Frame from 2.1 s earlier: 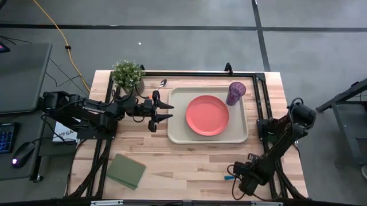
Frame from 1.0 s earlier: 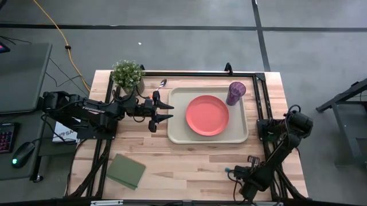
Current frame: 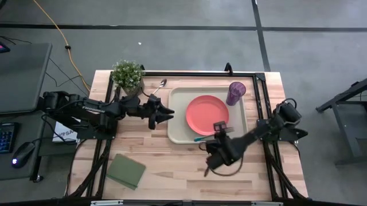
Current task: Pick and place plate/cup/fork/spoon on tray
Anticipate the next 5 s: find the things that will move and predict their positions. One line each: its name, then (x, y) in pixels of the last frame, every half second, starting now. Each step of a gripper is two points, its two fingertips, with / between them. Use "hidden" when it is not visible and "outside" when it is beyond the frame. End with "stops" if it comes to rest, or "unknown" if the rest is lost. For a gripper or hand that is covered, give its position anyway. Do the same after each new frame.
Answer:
blue-handled fork: (213, 134) (202, 133) (201, 134) (201, 132) (201, 132) (195, 126) (185, 115) (178, 107) (180, 112) (181, 114) (182, 116)
robot's left gripper: (174, 113)/(174, 117) (183, 136)/(182, 141) (188, 140)/(187, 144) (188, 138)/(188, 142) (187, 139)/(187, 139) (186, 134)/(186, 134) (178, 118)/(178, 118) (176, 123)/(176, 123) (179, 127)/(179, 127) stops
robot's right gripper: (216, 134)/(216, 134) (204, 132)/(204, 132) (202, 133)/(202, 133) (202, 130)/(202, 130) (202, 131)/(202, 130) (206, 127)/(205, 120) (222, 126)/(226, 116) (227, 121)/(233, 111) stops

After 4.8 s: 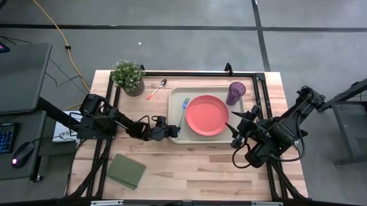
blue-handled fork: (182, 114) (181, 119) (178, 113) (166, 104) (171, 112) (177, 115) (182, 113) (173, 128) (168, 130) (168, 122) (168, 115)
coral pink plate: (207, 115) (206, 115) (196, 112) (196, 112) (196, 112) (198, 115) (198, 115) (198, 115) (200, 114) (203, 113) (206, 111)
robot's left gripper: (179, 128)/(179, 128) (177, 131)/(177, 131) (175, 124)/(175, 124) (164, 114)/(164, 114) (166, 124)/(166, 124) (172, 127)/(172, 127) (171, 121)/(171, 121) (160, 129)/(160, 129) (153, 120)/(153, 120) (154, 110)/(154, 110) (161, 108)/(161, 108)

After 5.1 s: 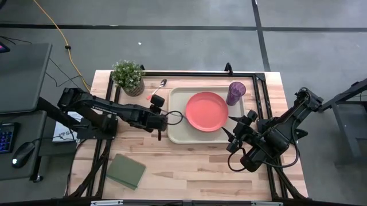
blue-handled fork: (168, 113) (170, 113) (172, 112) (176, 111) (178, 111) (179, 112) (180, 114) (181, 116) stops
robot's left gripper: (160, 109)/(160, 109) (167, 109)/(167, 109) (166, 128)/(166, 128) (172, 123)/(172, 123) (176, 125)/(176, 125) (176, 124)/(176, 124) (175, 125)/(175, 125) (175, 125)/(176, 125) (177, 127)/(180, 128) (177, 120)/(179, 122) (180, 133)/(180, 133)

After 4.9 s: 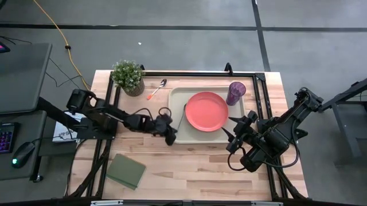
robot's left gripper: (177, 131)/(177, 132) (180, 132)/(180, 132) (180, 127)/(180, 127) (182, 128)/(182, 128) (180, 126)/(180, 126) (176, 123)/(176, 123) (174, 128)/(174, 128) (176, 130)/(176, 130) stops

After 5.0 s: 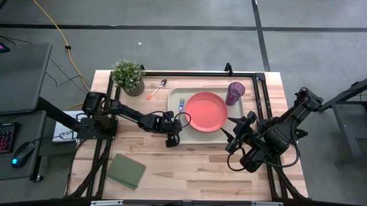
robot's left gripper: (177, 131)/(177, 131) (183, 131)/(183, 131) (182, 127)/(182, 127) (180, 120)/(180, 120) (184, 112)/(184, 112) (188, 111)/(188, 111) (189, 99)/(189, 99) (189, 104)/(189, 104) (187, 101)/(187, 101) (188, 100)/(188, 100) (191, 106)/(191, 106)

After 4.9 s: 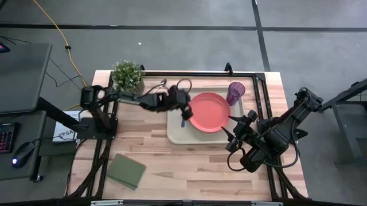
robot's left gripper: (190, 100)/(190, 100) (175, 120)/(175, 120) (162, 121)/(162, 121) (163, 122)/(163, 122) (163, 118)/(163, 118) (168, 107)/(168, 108) (170, 114)/(170, 117) (169, 115)/(170, 119) (167, 100)/(169, 102) (160, 87)/(161, 88) (159, 87)/(160, 88)
robot's right gripper: (221, 127)/(227, 117) (227, 132)/(233, 123) (223, 127)/(229, 120) (199, 140)/(200, 130) (223, 125)/(226, 116) (223, 124)/(225, 115) (223, 126)/(225, 116) (223, 127)/(224, 118) (223, 126)/(225, 116) stops

